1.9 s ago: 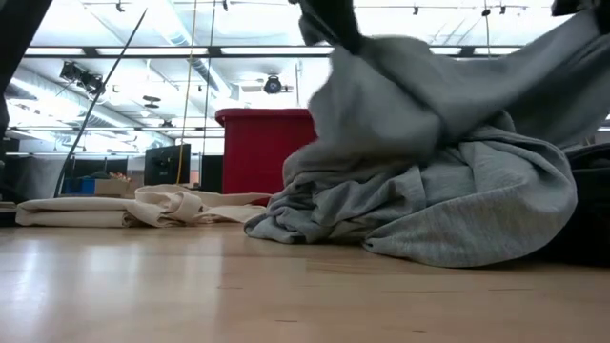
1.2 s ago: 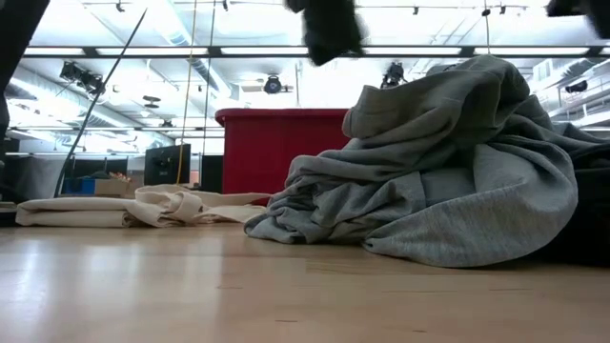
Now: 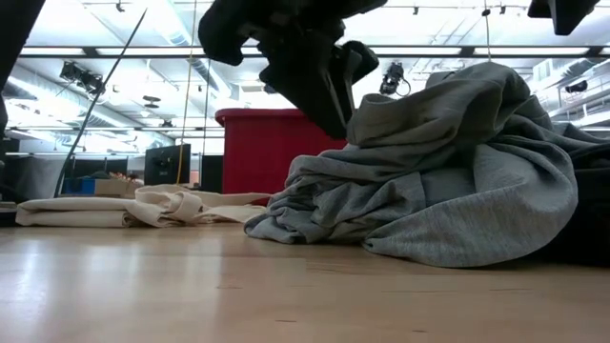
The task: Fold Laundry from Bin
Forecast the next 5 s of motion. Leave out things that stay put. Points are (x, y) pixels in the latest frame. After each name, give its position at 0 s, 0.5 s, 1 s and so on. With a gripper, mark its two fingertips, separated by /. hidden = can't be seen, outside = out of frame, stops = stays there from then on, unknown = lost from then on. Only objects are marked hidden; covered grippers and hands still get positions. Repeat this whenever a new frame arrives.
gray t-shirt: (440, 173) (441, 181) (446, 159) (451, 158) (456, 157) (460, 155) (460, 155) (460, 155) (460, 155) (459, 156) (451, 162)
robot's left gripper: (350, 136)/(339, 135) (384, 127)/(376, 126) (424, 29)/(424, 28) (424, 34)/(424, 33) (419, 6)/(419, 4) (429, 29)/outside (440, 94)/(443, 74) (470, 78)/(466, 53) (471, 94)/(461, 64) (471, 126)/(461, 109) (448, 147)/(442, 139)
robot's right gripper: outside/(567, 35) outside/(566, 33) outside/(508, 21) (453, 9)/(449, 50) (451, 39)/(450, 41) outside outside outside outside outside outside

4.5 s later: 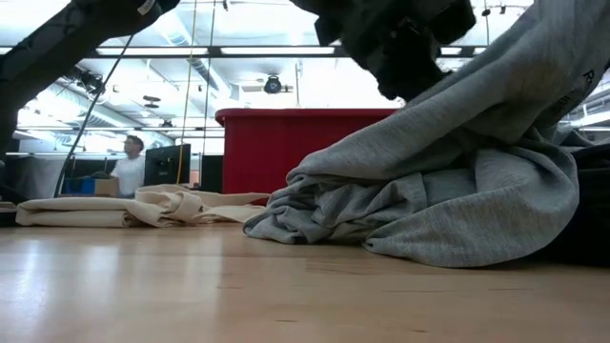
gray t-shirt: (459, 156) (451, 162) (442, 167) (418, 172) (409, 177) (409, 179) (408, 180) (406, 181) (392, 171) (354, 150) (311, 142)
robot's left gripper: (471, 126)/(461, 109) (448, 147)/(442, 139) (434, 143)/(432, 141) (347, 86)/(346, 85) (362, 115)/(351, 103) (361, 72)/(333, 56) (402, 66)/(378, 56) (382, 114)/(364, 108) (323, 73)/(323, 73) outside outside
robot's right gripper: outside outside outside (576, 5)/(572, 11) (527, 21)/(519, 35) (521, 23)/(513, 36) (513, 22)/(506, 34) (512, 18)/(505, 31) (517, 3)/(508, 18) outside (382, 13)/(354, 49)

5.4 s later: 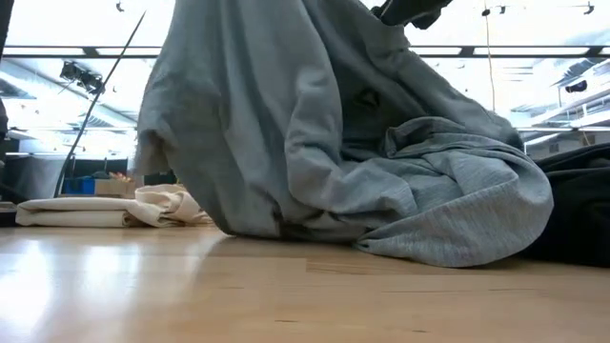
gray t-shirt: (326, 138) (345, 127) (342, 108) (339, 89) (312, 59) (351, 37) (334, 57) (304, 80) (299, 78) (280, 84) (259, 111)
robot's right gripper: (388, 23)/(357, 59) (374, 20)/(347, 52) (405, 76)/(404, 78) outside outside outside outside outside outside outside outside

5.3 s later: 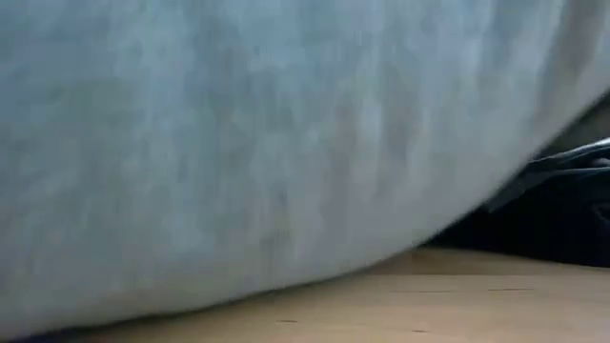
gray t-shirt: (262, 133) (275, 170) (291, 203) (317, 216) (338, 226) (338, 226) (338, 226) (336, 226) (303, 189) (270, 133) (303, 125)
robot's left gripper: outside outside outside (109, 91)/(109, 91) (130, 112)/(124, 111) (224, 63)/outside (118, 194)/(20, 170) (165, 277)/(99, 305) (186, 91)/(185, 90) outside outside
robot's right gripper: outside outside outside (425, 55)/(425, 55) (442, 112)/(439, 117) (437, 36)/(436, 53) (470, 15)/(468, 40) outside/(472, 22) outside outside outside

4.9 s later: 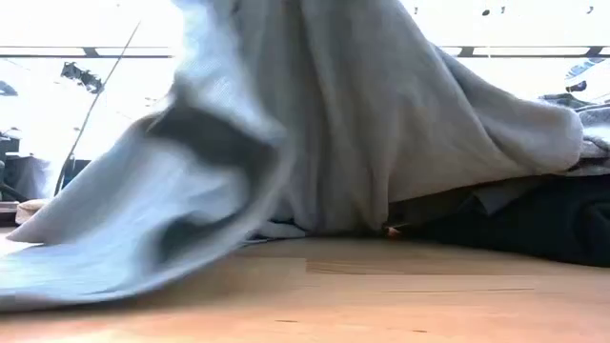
gray t-shirt: (295, 133) (340, 91) (356, 39) (334, 5) hidden hidden (381, 127) (337, 97) (261, 64) (175, 38) (48, 38)
robot's left gripper: outside outside outside outside outside outside (224, 15)/(224, 15) outside outside outside outside
robot's right gripper: outside (366, 26)/(371, 43) (397, 22)/(396, 25) outside outside outside (454, 54)/(454, 55) outside outside outside outside

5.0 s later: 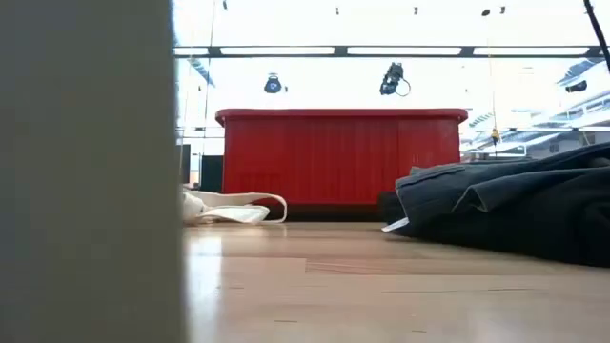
gray t-shirt: (48, 38) (294, 115) (267, 154) (253, 175) (255, 192) (256, 209) (257, 222) (257, 231) stops
robot's left gripper: outside outside outside (61, 102)/(62, 102) (83, 126)/(97, 121) (104, 77)/(98, 39) (52, 230)/(31, 226) outside outside outside outside
robot's right gripper: outside outside (338, 73)/(338, 75) (308, 109)/(309, 111) (321, 148)/(328, 153) (326, 83)/(330, 101) (331, 44)/(331, 71) (370, 115)/(363, 137) (399, 155)/(393, 164) (317, 89)/(315, 113) (291, 89)/(295, 111)

